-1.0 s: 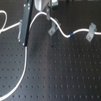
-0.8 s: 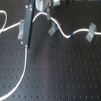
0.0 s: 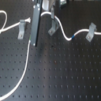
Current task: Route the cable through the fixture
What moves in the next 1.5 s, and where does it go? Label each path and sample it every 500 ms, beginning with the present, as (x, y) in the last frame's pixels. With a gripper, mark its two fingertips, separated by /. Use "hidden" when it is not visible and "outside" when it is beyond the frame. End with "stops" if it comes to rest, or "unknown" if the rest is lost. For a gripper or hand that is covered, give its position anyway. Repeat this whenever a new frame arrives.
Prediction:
white cable with colored markers: (49, 13) (49, 12) (49, 12) (46, 10)
robot gripper: (53, 18)/(53, 17) (53, 19)/(53, 17) (52, 19)/(54, 17) (49, 17)/(51, 16)

